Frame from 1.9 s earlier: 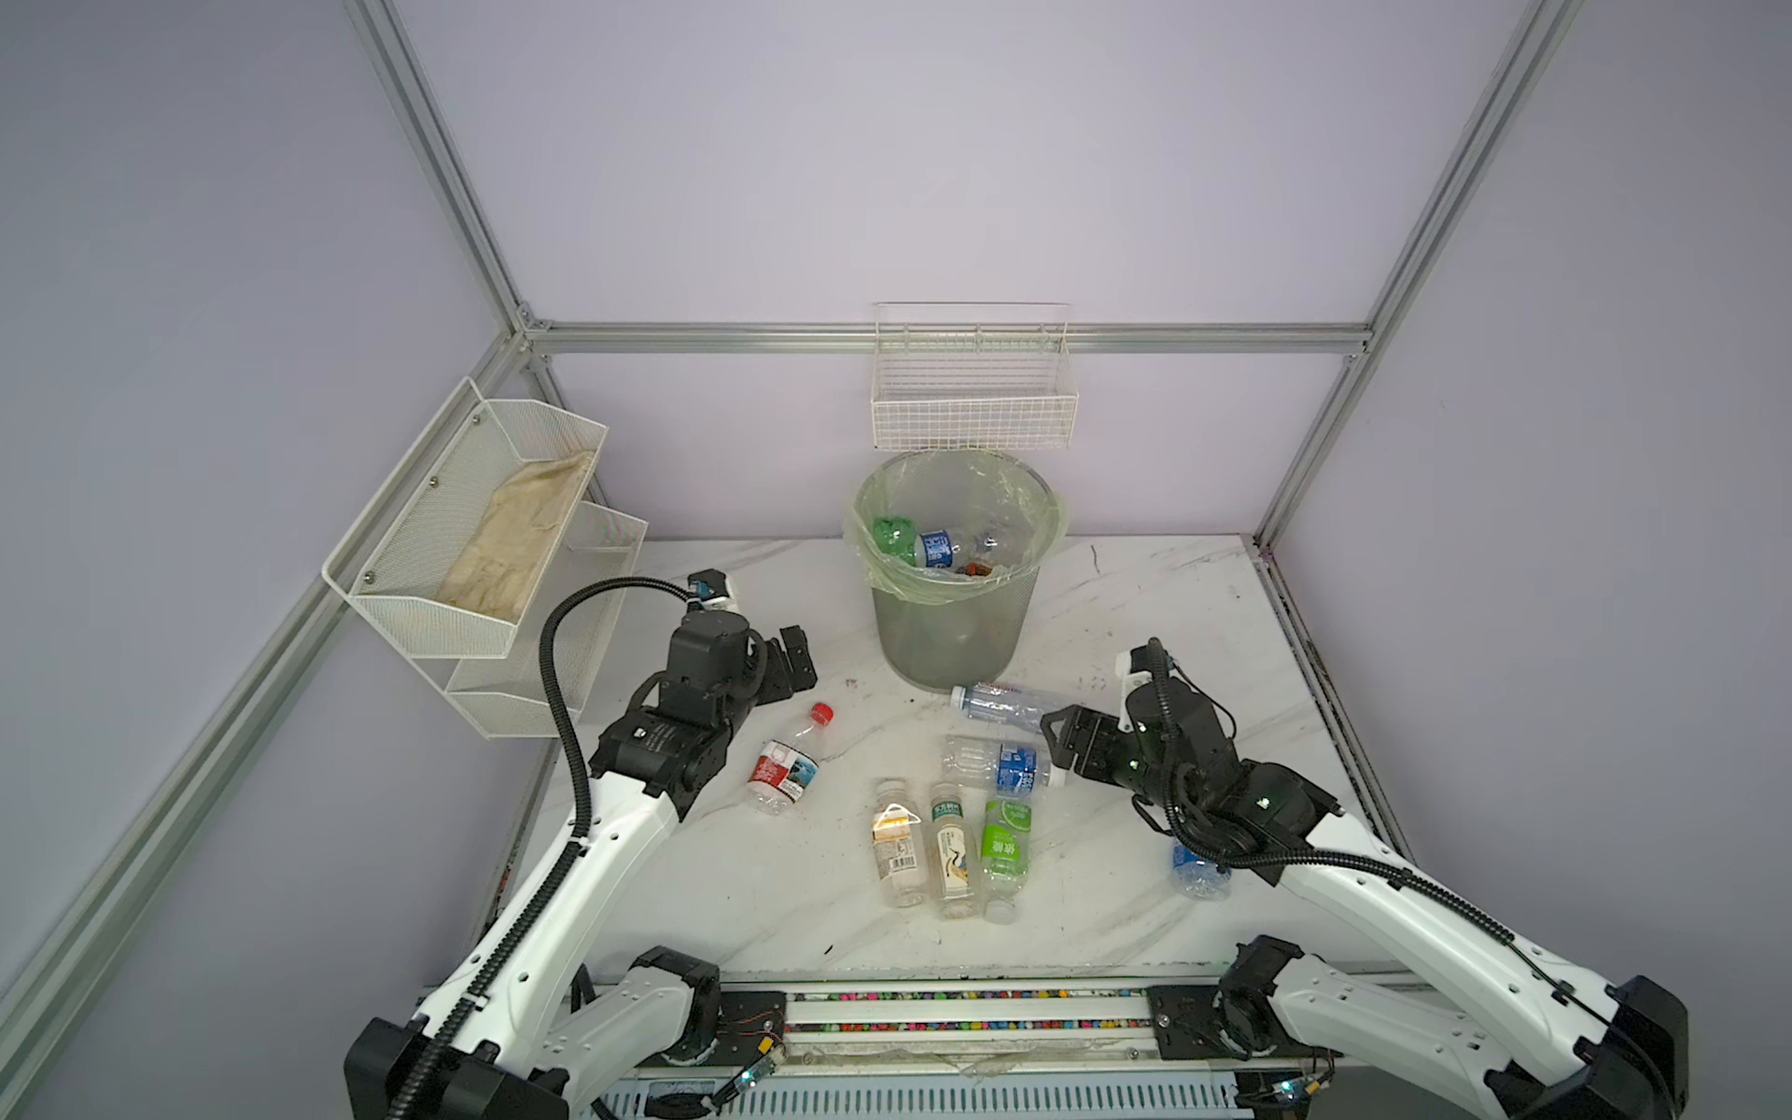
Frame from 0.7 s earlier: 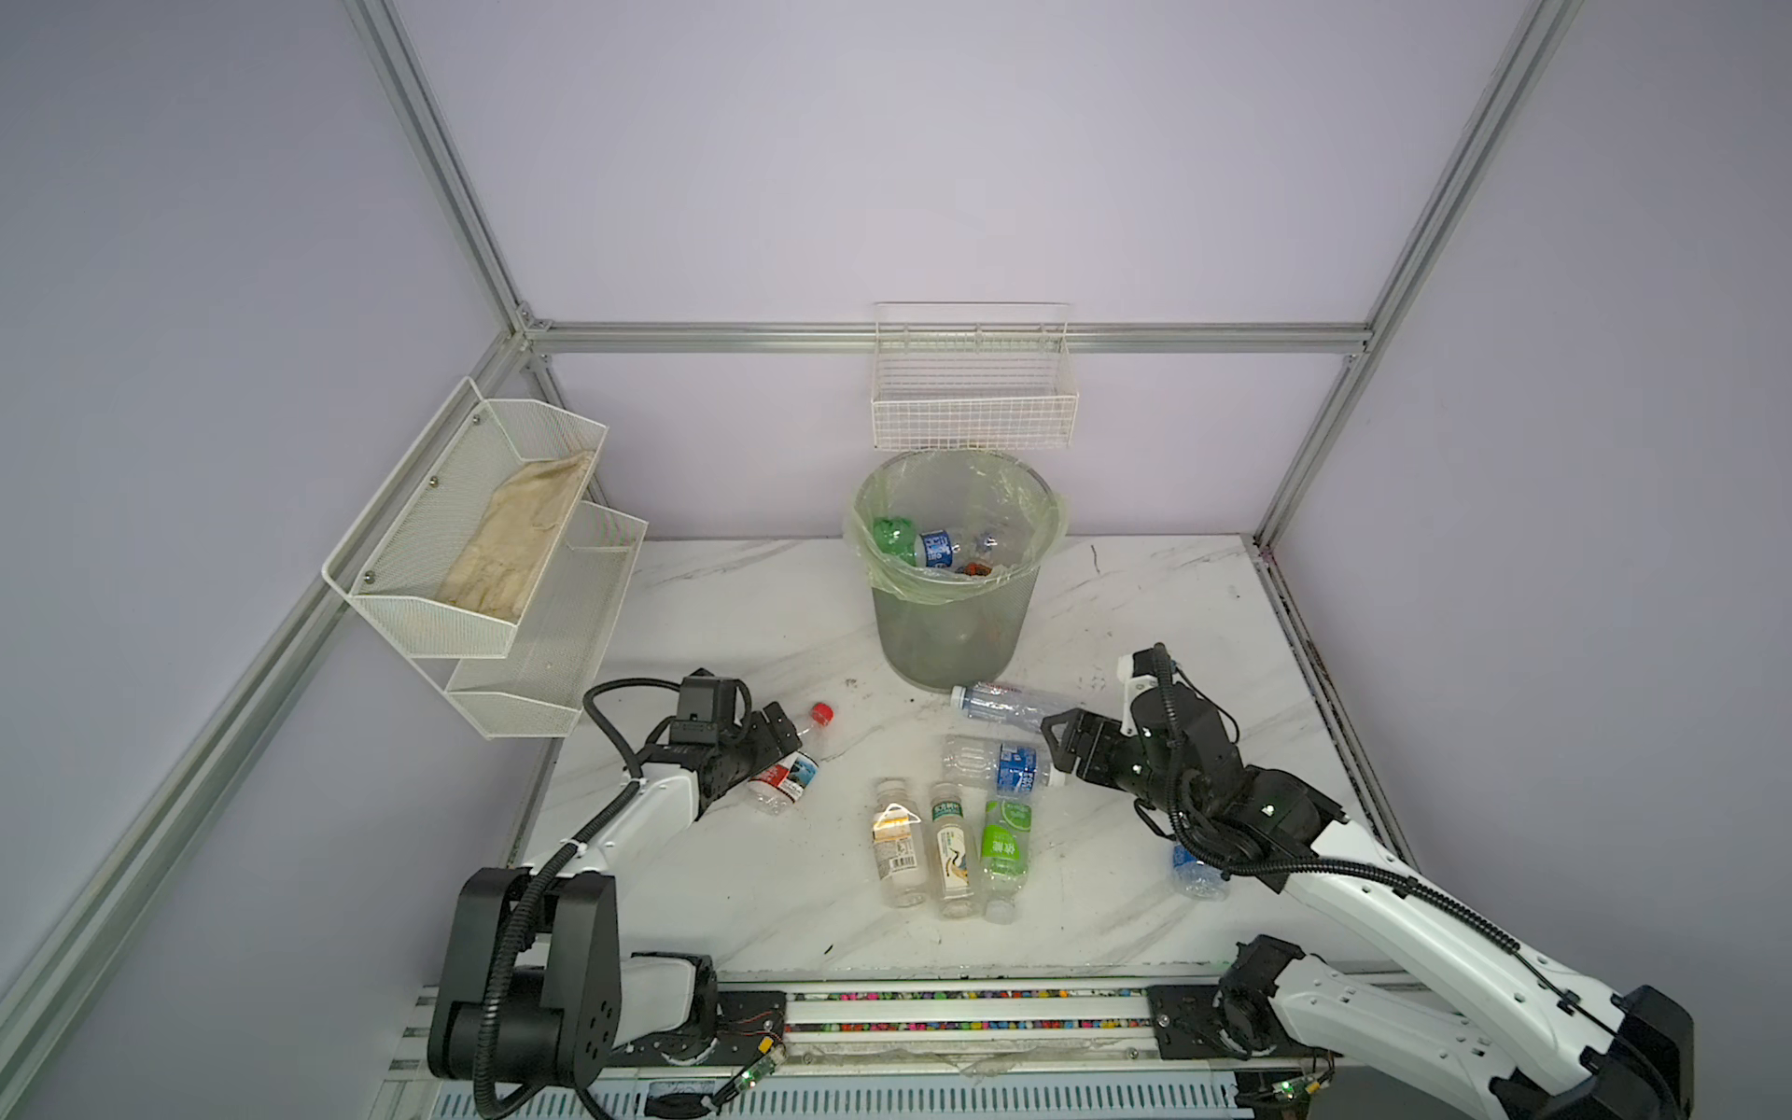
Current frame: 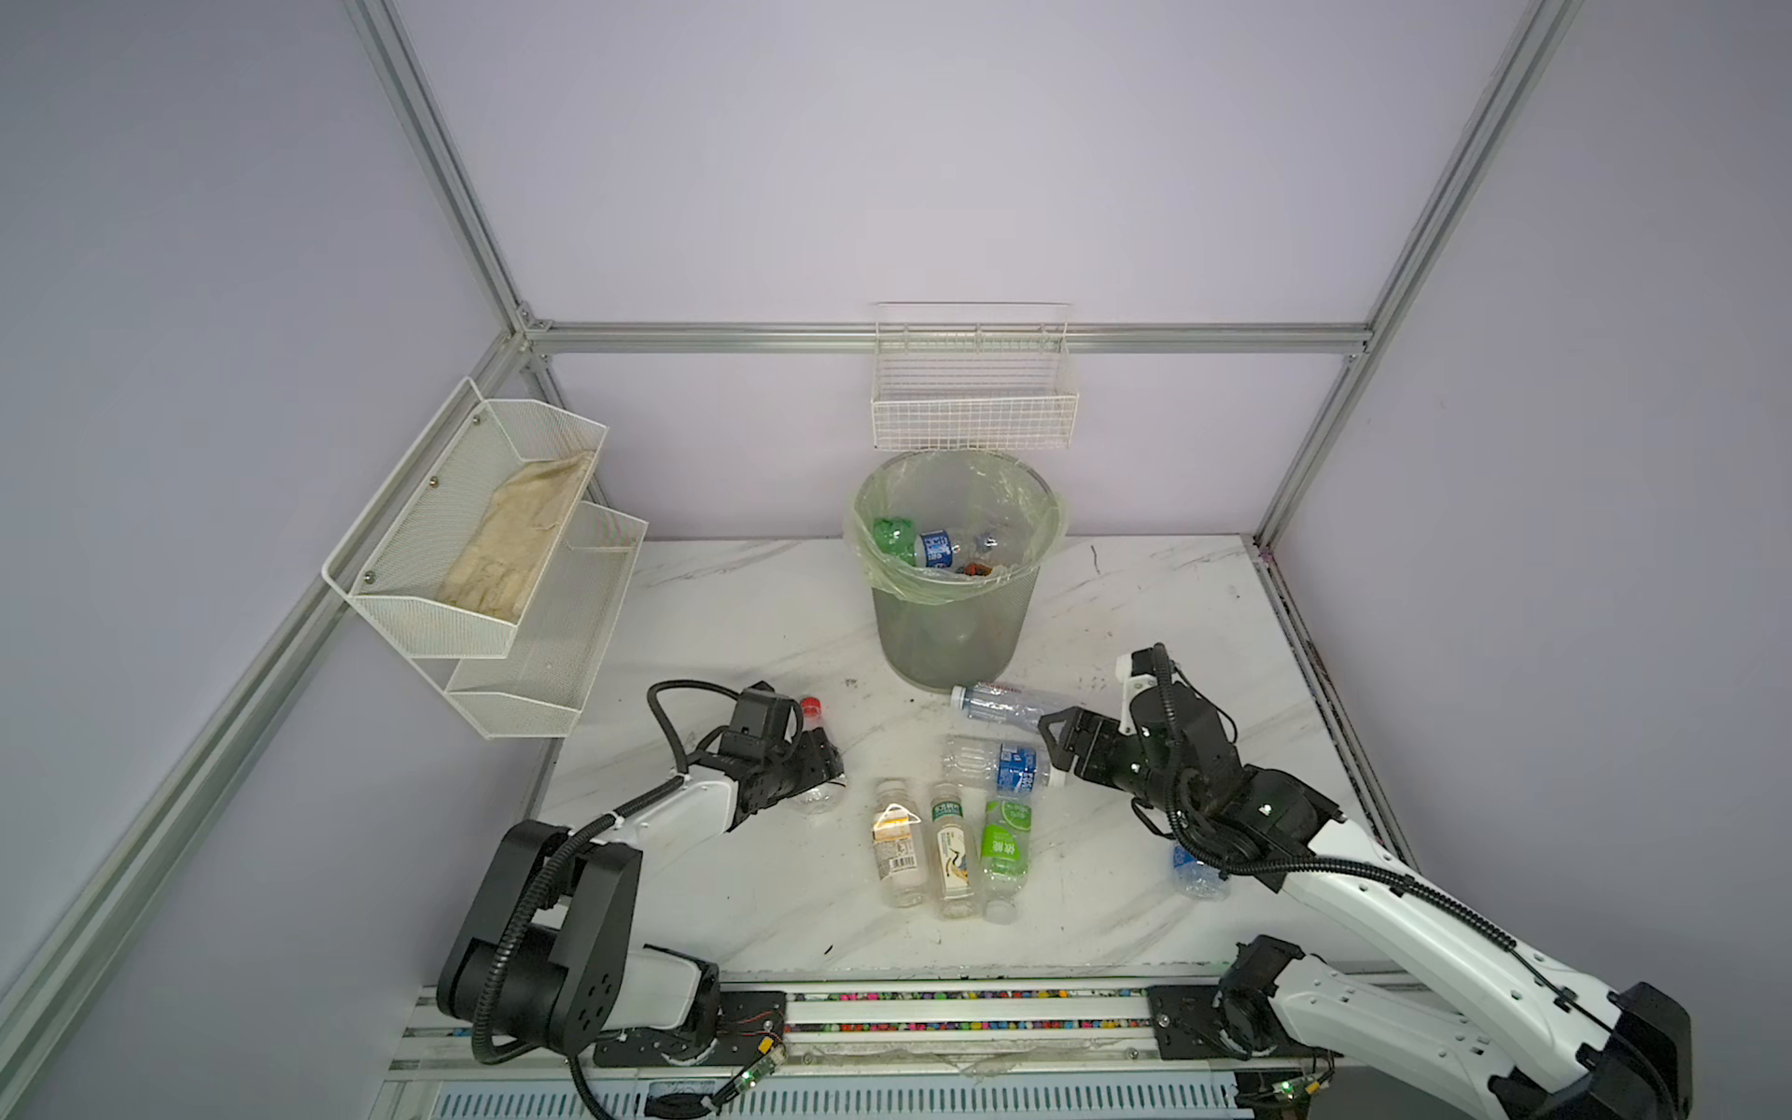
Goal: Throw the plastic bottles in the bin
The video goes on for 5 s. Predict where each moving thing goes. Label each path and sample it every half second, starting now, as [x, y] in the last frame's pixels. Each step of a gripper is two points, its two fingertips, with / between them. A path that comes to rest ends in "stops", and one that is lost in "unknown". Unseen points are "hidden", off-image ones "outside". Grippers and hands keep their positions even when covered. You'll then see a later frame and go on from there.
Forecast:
red-capped bottle: [818, 753] [811, 756] [794, 710] [745, 587] [664, 501] [748, 417] [899, 483] [962, 549] stops
robot's left gripper: [792, 777]/[836, 756] [802, 772]/[824, 761] [791, 739]/[811, 730] [759, 602]/[779, 598] [684, 507]/[708, 508] [750, 442]/[773, 442] [882, 409]/[947, 409] [864, 397]/[945, 406] [837, 432]/[921, 448] [790, 564]/[872, 579] [746, 663]/[828, 676]
robot's right gripper: [1042, 722]/[1090, 737] [1043, 724]/[1091, 739] [1042, 724]/[1091, 739] [1036, 727]/[1084, 742] [1040, 725]/[1087, 740] [1044, 722]/[1091, 738] [1049, 724]/[1097, 739] [1055, 727]/[1104, 743] [1056, 728]/[1104, 743] [1033, 751]/[1079, 766] [981, 821]/[1028, 829]

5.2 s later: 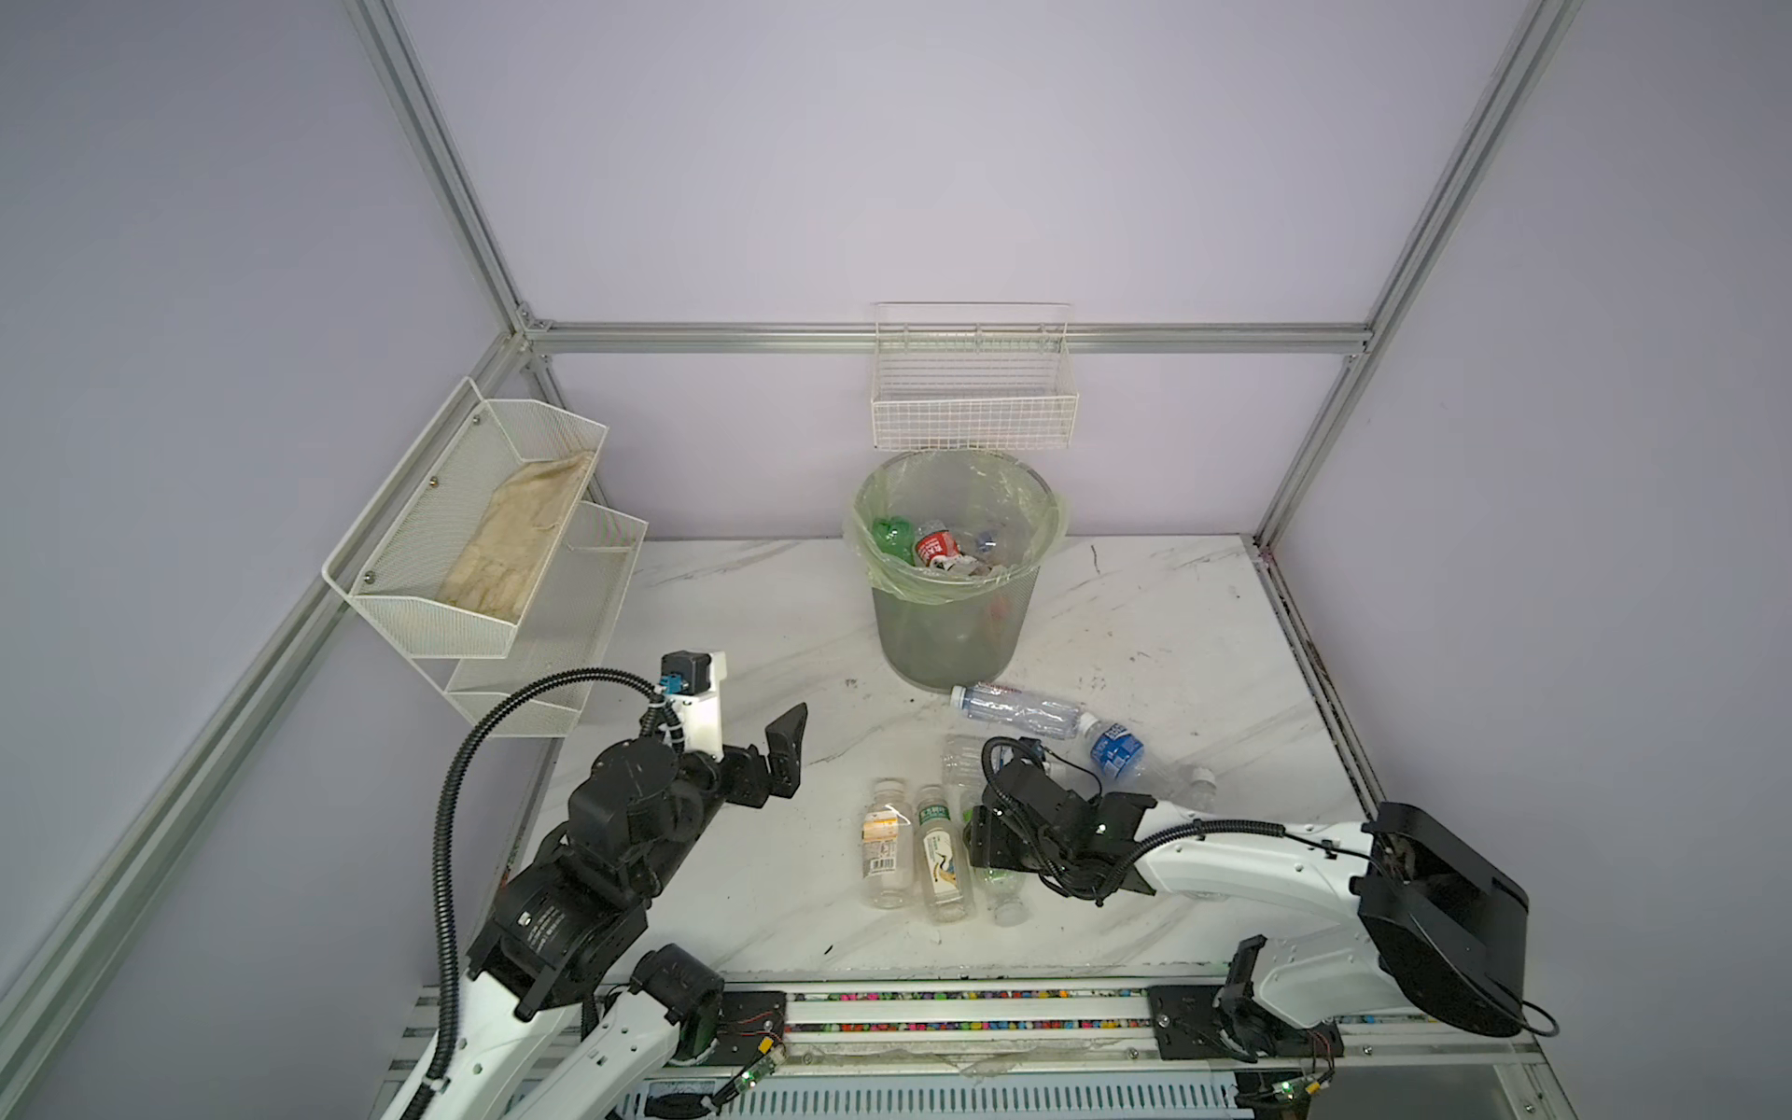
lime-green label bottle: [997, 854] [989, 852] [984, 851] [987, 848] [984, 837] [993, 829] [1013, 792] [1027, 769] [1015, 754] [1003, 722] [1039, 653]
robot's left gripper: [721, 695]/[805, 708] [655, 754]/[745, 759] [643, 761]/[734, 763] [637, 764]/[728, 763] stops
robot's right gripper: [967, 834]/[1015, 839] [961, 830]/[1007, 836] [963, 829]/[1001, 834] [969, 828]/[1005, 832] [964, 796]/[999, 801] [977, 796]/[1010, 799] [994, 757]/[1027, 762] [1014, 741]/[1049, 745] [996, 733]/[1031, 735] [980, 701]/[1016, 702] [998, 643]/[1035, 642]

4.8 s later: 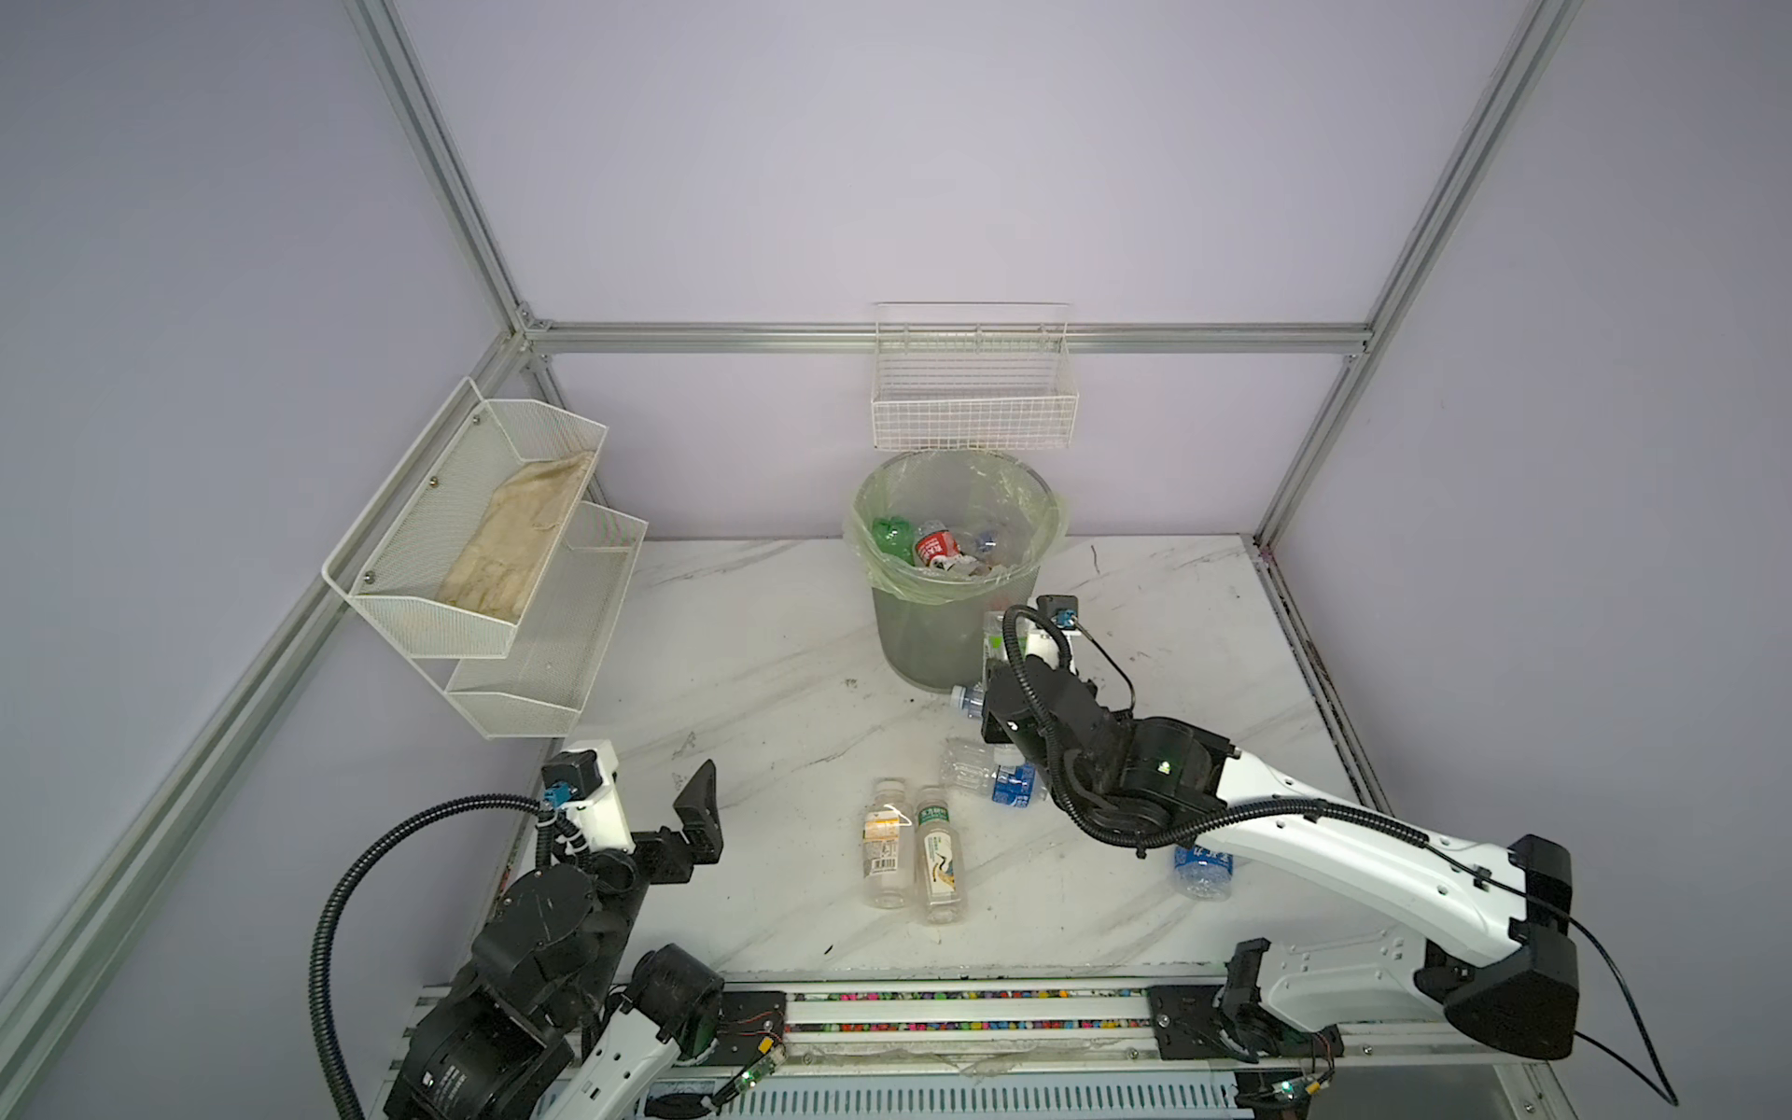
lime-green label bottle: [1005, 686] [1089, 604] [1126, 566] [1127, 540] [1064, 468] [983, 520] [998, 533] stops
robot's left gripper: [622, 768]/[714, 763] [628, 765]/[720, 761] [629, 765]/[720, 761] [629, 765]/[720, 761] [628, 765]/[720, 761] [625, 767]/[716, 761] [625, 767]/[716, 761] [632, 763]/[723, 758] [699, 744]/[783, 741] [805, 785]/[868, 779] [850, 838]/[916, 840]
robot's right gripper: [988, 665]/[1025, 665] [1062, 592]/[1100, 594] [1099, 556]/[1139, 558] [1104, 525]/[1145, 527] [1034, 474]/[1079, 473] [942, 425]/[1024, 420] [980, 447]/[1065, 442] [1028, 519]/[1110, 517] [1119, 585]/[1207, 592] [1114, 614]/[1201, 623] [1115, 616]/[1201, 625]

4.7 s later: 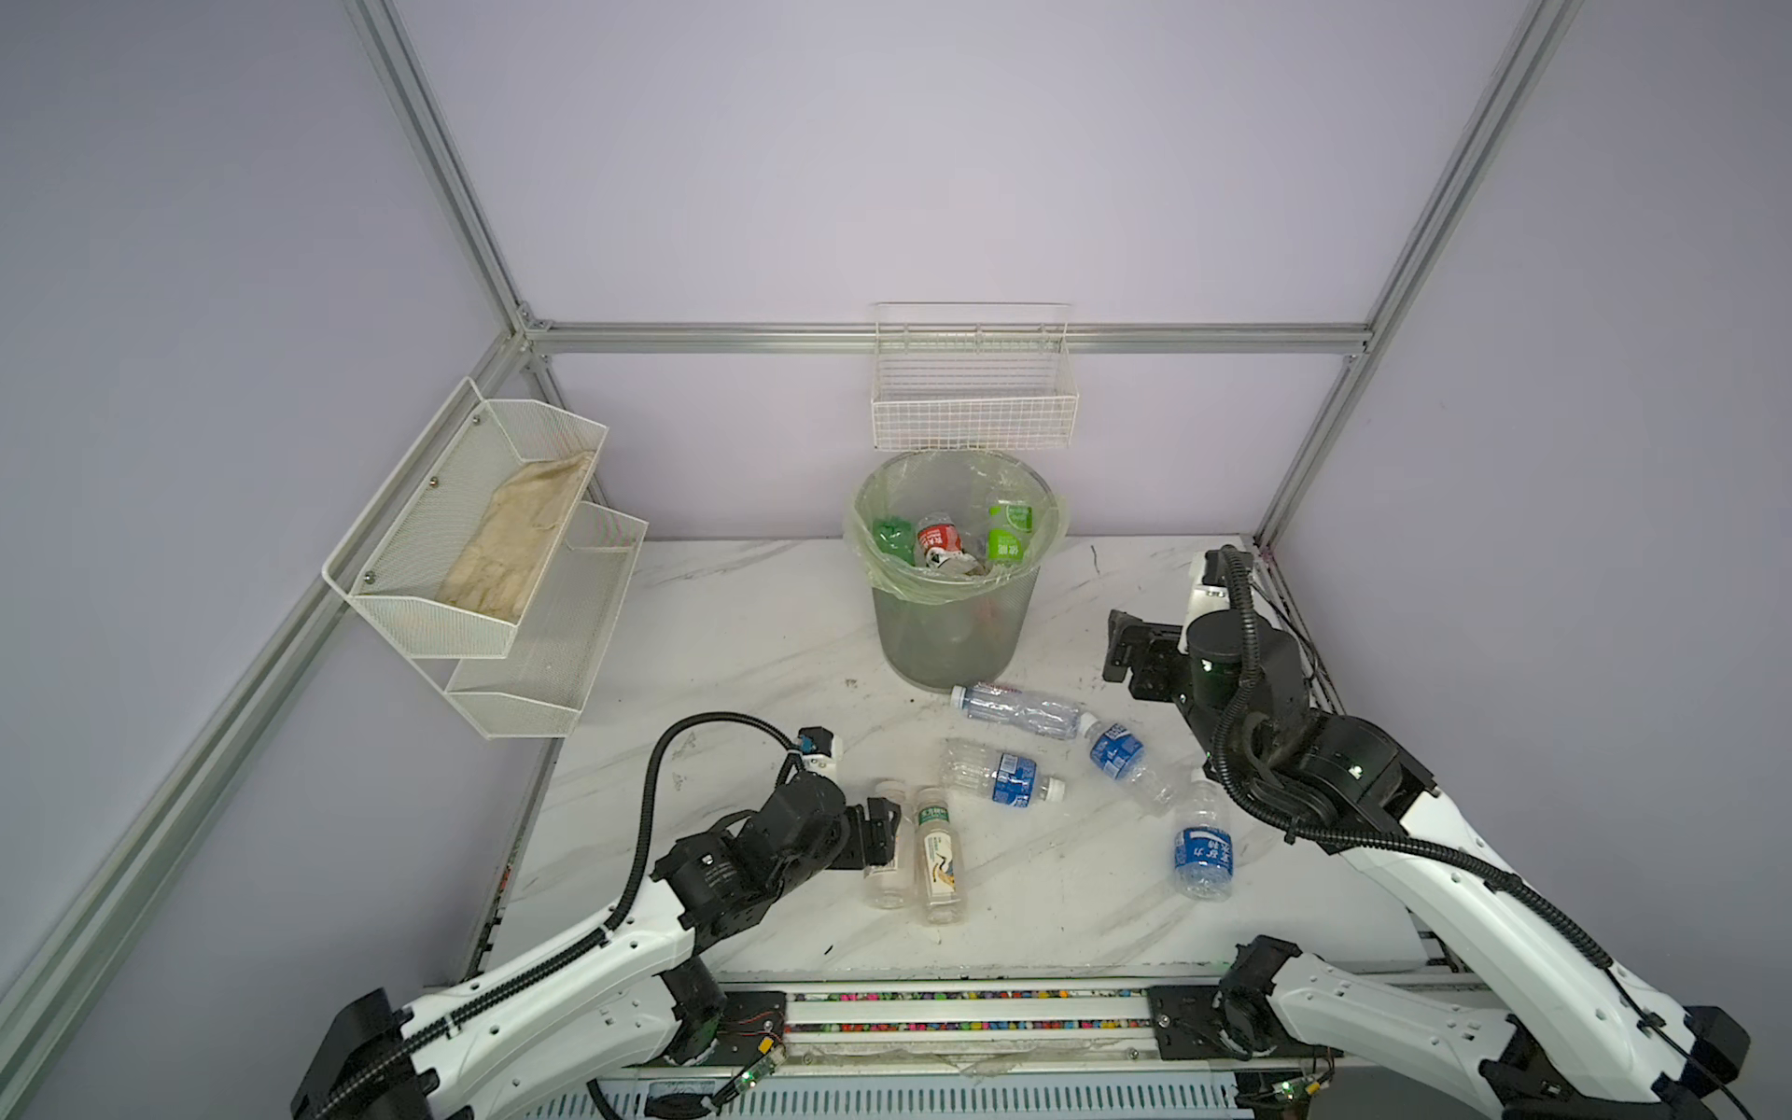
orange-and-white label bottle: [888, 843] [886, 843] [885, 842] [881, 834] [873, 827] [874, 777] [902, 622] [907, 538] [935, 479] [945, 455] [950, 540]
robot's left gripper: [833, 813]/[897, 810] [852, 839]/[917, 840] [852, 843]/[914, 843] [845, 855]/[903, 856] [849, 855]/[889, 855] [857, 794]/[898, 797] [878, 640]/[926, 651] [885, 556]/[939, 573] [923, 488]/[978, 507] [899, 461]/[979, 475] [831, 413]/[928, 428]
robot's right gripper: [1112, 615]/[1198, 624] [1121, 618]/[1207, 628] [1121, 620]/[1206, 630] [1123, 622]/[1209, 633] [1124, 621]/[1210, 632] [1123, 624]/[1208, 636] [1127, 626]/[1212, 638] [1139, 630]/[1224, 643] [1141, 633]/[1226, 645] [1165, 632]/[1251, 648] [1138, 639]/[1222, 651]

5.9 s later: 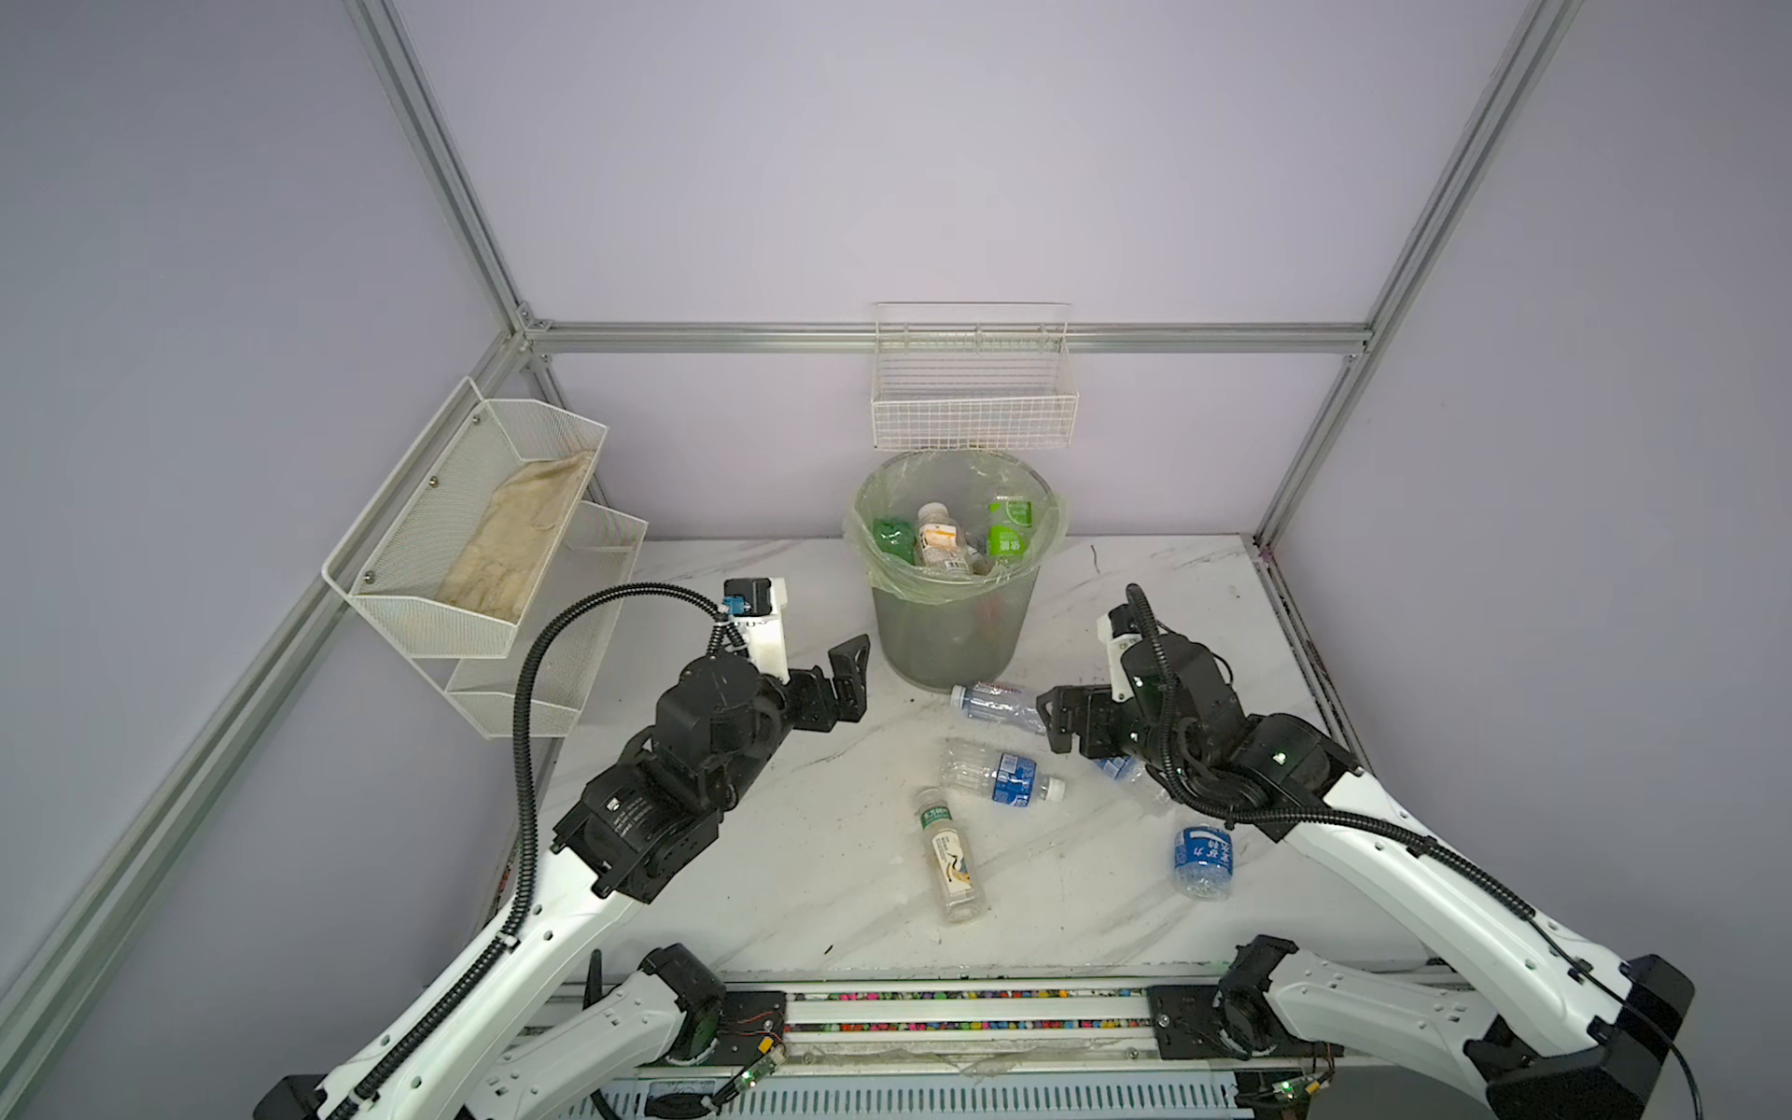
tea bottle with green neck band: [949, 854] [949, 854] [949, 854] [946, 859] [946, 857] [938, 826] [1013, 707] [1098, 623] [1030, 540] [967, 540] [955, 540]
robot's left gripper: [784, 637]/[865, 640] [762, 690]/[841, 687] [755, 706]/[833, 700] [750, 716]/[827, 709] [738, 723]/[815, 714] [738, 727]/[815, 718] [737, 728]/[814, 718] [734, 731]/[811, 721] stops
robot's right gripper: [1039, 702]/[1110, 699] [989, 765]/[1054, 757] [926, 851]/[987, 830] [920, 884]/[965, 866] [921, 878]/[954, 865] [912, 835]/[947, 822] [964, 711]/[1005, 703] [1059, 642]/[1100, 635] [984, 511]/[1034, 506] [925, 476]/[1006, 466] [1009, 449]/[1098, 448]

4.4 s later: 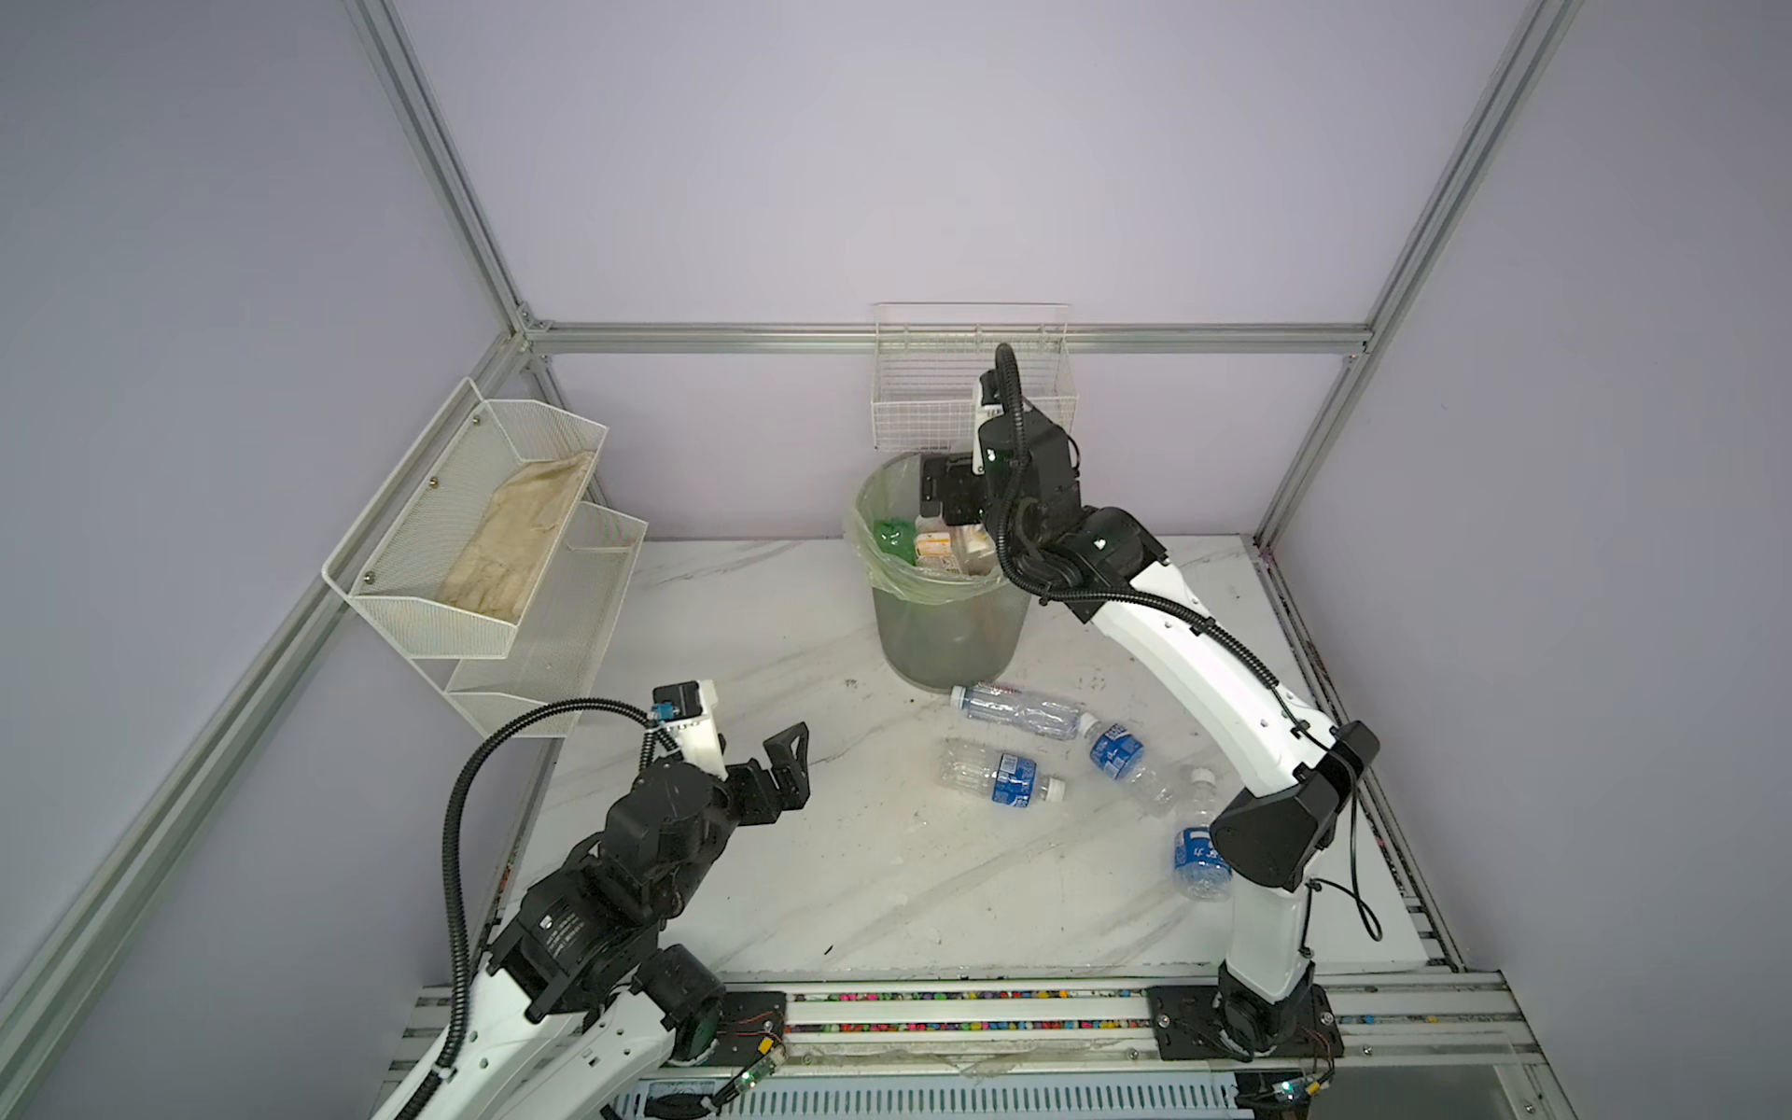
robot's left gripper: [729, 738]/[806, 728] [732, 743]/[809, 732] [768, 746]/[842, 736] [837, 757]/[909, 747] [894, 775]/[963, 759] [926, 783]/[988, 749] [945, 794]/[999, 746] [953, 800]/[1005, 751] [955, 806]/[996, 764] [972, 775]/[974, 772] [965, 770]/[974, 760]
robot's right gripper: [923, 459]/[1003, 451] [1007, 434]/[1096, 433] [1032, 543]/[1114, 538] [1055, 598]/[1133, 599] [1071, 605]/[1149, 610] [1092, 606]/[1172, 614] [1100, 606]/[1180, 615] [1110, 609]/[1191, 619] [1114, 613]/[1195, 622] stops

